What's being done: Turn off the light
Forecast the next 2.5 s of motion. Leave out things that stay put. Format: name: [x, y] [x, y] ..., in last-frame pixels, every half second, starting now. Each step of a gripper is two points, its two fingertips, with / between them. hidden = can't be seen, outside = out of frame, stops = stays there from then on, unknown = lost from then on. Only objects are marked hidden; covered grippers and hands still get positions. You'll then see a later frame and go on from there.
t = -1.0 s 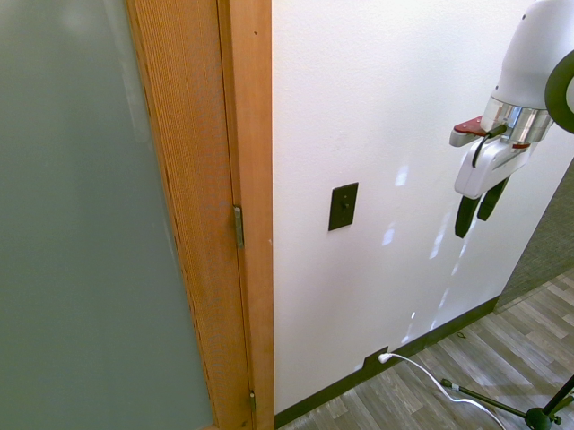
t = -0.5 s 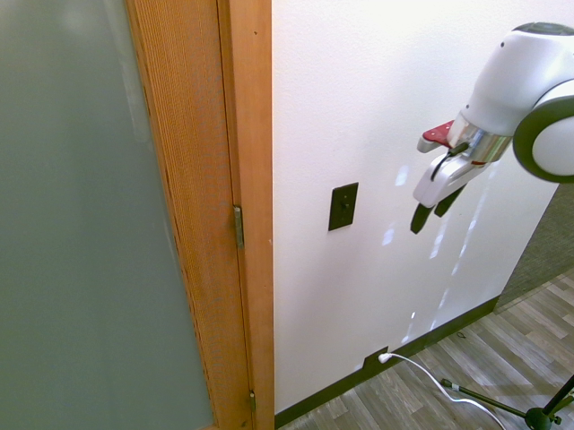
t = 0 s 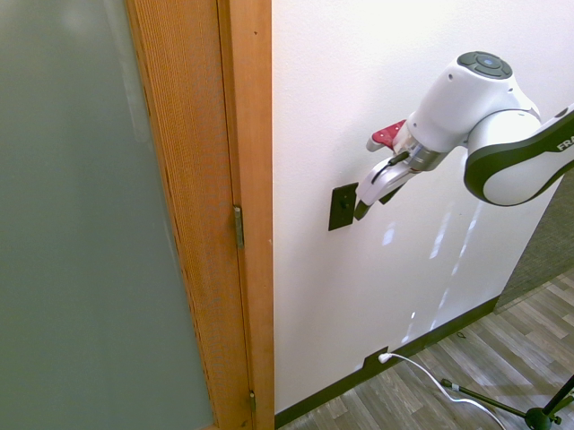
robot gripper: [357, 219]/[382, 202] [335, 218]/[361, 205] [338, 215]/[356, 207] [342, 212]/[350, 209] [342, 216]/[347, 215] [341, 224]/[345, 223]

